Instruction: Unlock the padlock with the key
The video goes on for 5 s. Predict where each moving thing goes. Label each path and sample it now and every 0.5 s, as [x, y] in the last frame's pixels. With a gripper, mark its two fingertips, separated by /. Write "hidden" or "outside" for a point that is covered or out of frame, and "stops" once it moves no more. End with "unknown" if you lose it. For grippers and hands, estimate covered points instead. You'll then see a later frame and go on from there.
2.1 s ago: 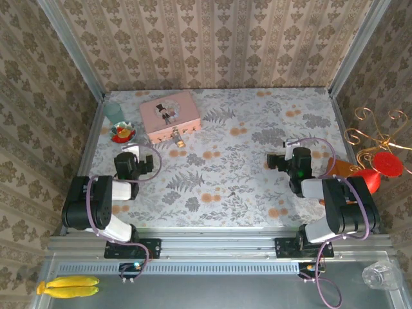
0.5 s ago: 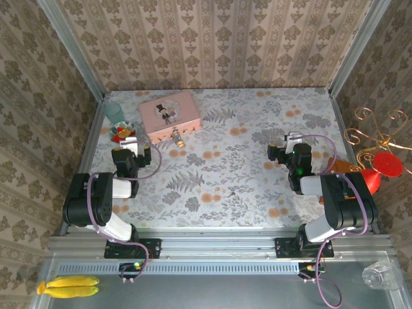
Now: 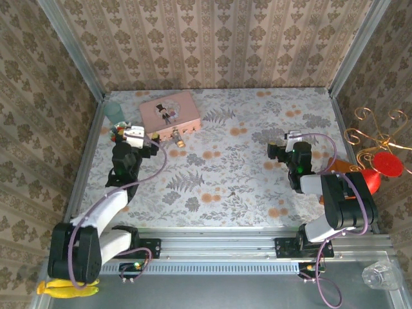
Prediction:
robot's left gripper: [128, 130]/[153, 133] [104, 156]/[125, 143] [125, 170]/[144, 160] [151, 169]/[172, 169] [152, 168]/[173, 168] [152, 168]/[173, 168] [151, 170]/[173, 169] [152, 171]/[173, 170] [153, 168]/[174, 167] stops
robot's right gripper: [273, 143]/[295, 142] [269, 142]/[292, 140] [236, 124]/[259, 115] [220, 158]/[242, 155] [226, 184]/[240, 184] [232, 191]/[239, 191] [234, 192]/[235, 192] [228, 192]/[229, 192] [226, 192]/[231, 192] [225, 197]/[232, 196] [228, 195]/[229, 195]

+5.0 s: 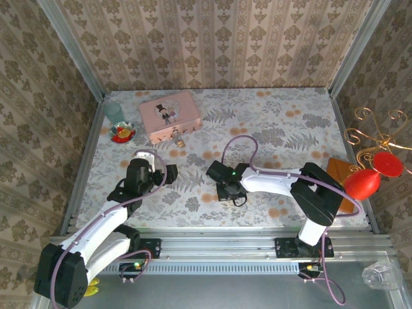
small metal key: hidden hidden hidden hidden hidden hidden [207, 169] [207, 166] [214, 167] [219, 171] [220, 173]
robot's left gripper: [152, 167]/[173, 166] [152, 167]/[173, 166] [152, 167]/[173, 166] [170, 167]/[188, 173] [200, 165]/[211, 179] [207, 162]/[212, 171] [209, 167]/[209, 167] [208, 166]/[208, 167] [213, 167]/[213, 168] [218, 170]/[218, 171] [219, 170]/[219, 171]
robot's right gripper: [228, 195]/[229, 194] [227, 193]/[228, 193] [227, 191]/[227, 191] [216, 179]/[216, 179] [207, 165]/[208, 165] [208, 166]/[209, 166] [208, 167]/[209, 167] [225, 163]/[231, 165] [222, 161]/[226, 165] [220, 165]/[224, 169] [218, 171]/[222, 174]

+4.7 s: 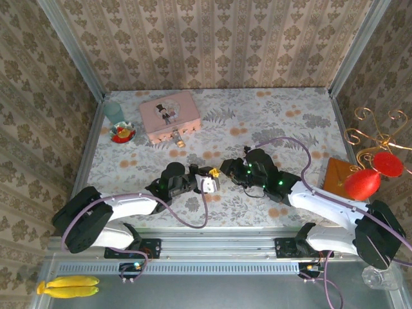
small metal key: [220, 172] [220, 173] [218, 165] [214, 157] [209, 154] [208, 153] [209, 153] [210, 153] [210, 153] [212, 155] [214, 158]
robot's left gripper: [218, 171]/[218, 171] [219, 171]/[219, 171] [210, 160]/[215, 171] [181, 144]/[191, 152] [196, 147]/[199, 151] [204, 149]/[206, 153] [209, 153]/[210, 157] [209, 154]/[209, 154] [209, 154]/[209, 154] [209, 154]/[209, 154] [212, 162]/[212, 162]
robot's right gripper: [220, 168]/[223, 171] [218, 171]/[221, 173] [220, 171]/[221, 171] [214, 158]/[215, 158] [212, 155]/[212, 155] [211, 156]/[211, 156] [211, 156]/[211, 156] [211, 156]/[211, 156] [212, 156]/[212, 156] [213, 159]/[216, 158] [216, 158]/[221, 156]

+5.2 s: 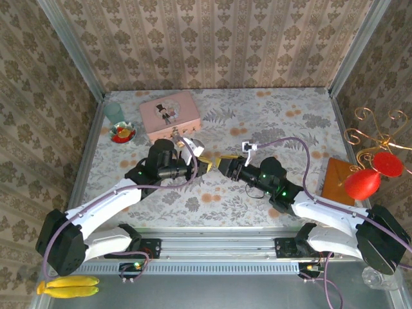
small metal key: [214, 159] [211, 160] [210, 160] [210, 160] [210, 160] [210, 160] [211, 160] [212, 160] [216, 159] [220, 158] [227, 161]
robot's left gripper: [211, 164]/[211, 164] [207, 156]/[207, 157] [209, 157]/[209, 158] [209, 157]/[209, 158] [209, 157]/[209, 158] [209, 158]/[210, 158] [211, 158]/[211, 158] [211, 158]/[211, 158] [211, 156]/[212, 158] [185, 144]/[193, 147] [174, 148]/[185, 147]
robot's right gripper: [217, 159]/[222, 157] [214, 163]/[217, 162] [212, 164]/[214, 162] [212, 164]/[215, 162] [212, 164]/[215, 161] [212, 164]/[214, 162] [212, 164]/[213, 162] [212, 163]/[214, 162] [214, 162]/[214, 162] [221, 159]/[221, 159] [236, 165]/[236, 165]

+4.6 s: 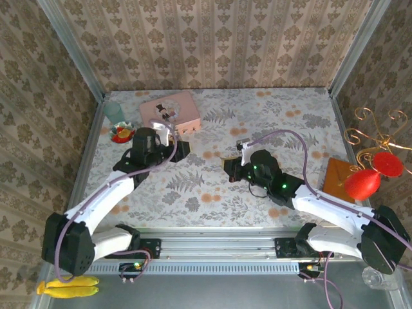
pink tin case: [170, 117] [170, 117] [170, 117] [170, 117] [170, 117] [170, 117] [178, 128] [186, 139] stops
small metal key: [221, 158] [228, 161] [236, 164] [241, 167] [241, 167] [241, 167] [242, 167] [242, 167] [242, 166] [238, 165] [236, 164]
robot's left gripper: [180, 143]/[189, 144] [173, 148]/[184, 147] [176, 138]/[188, 137] [172, 141]/[183, 140] [175, 141]/[182, 140] [177, 141]/[183, 140] [184, 154]/[189, 154] [194, 171]/[200, 171] [190, 174]/[202, 175] [190, 174]/[200, 175] [195, 168]/[201, 169]
robot's right gripper: [223, 161]/[224, 161] [238, 170]/[239, 169] [243, 169]/[243, 168] [243, 168]/[244, 168] [243, 168]/[243, 168] [243, 168]/[243, 168] [243, 168]/[244, 168] [244, 169]/[245, 168] [246, 169]/[246, 169] [240, 167]/[240, 166] [238, 167]/[238, 166]

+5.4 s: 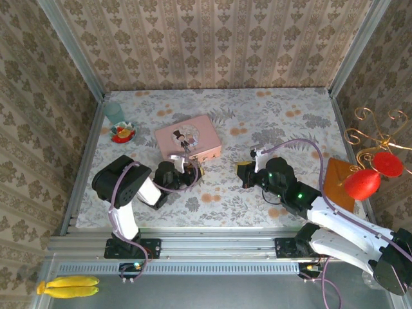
small metal key: [234, 163] [228, 168] [220, 174] [211, 177] [206, 173] [204, 173] stops
robot's left gripper: [199, 168]/[202, 169] [198, 168]/[199, 168] [196, 167]/[197, 166] [196, 166]/[197, 165] [195, 164]/[195, 163] stops
robot's right gripper: [236, 165]/[237, 165] [231, 170]/[231, 170] [221, 177]/[221, 177] [213, 179]/[214, 179] [208, 175]/[209, 175] [207, 176]/[207, 176] [205, 175]/[205, 176] stops

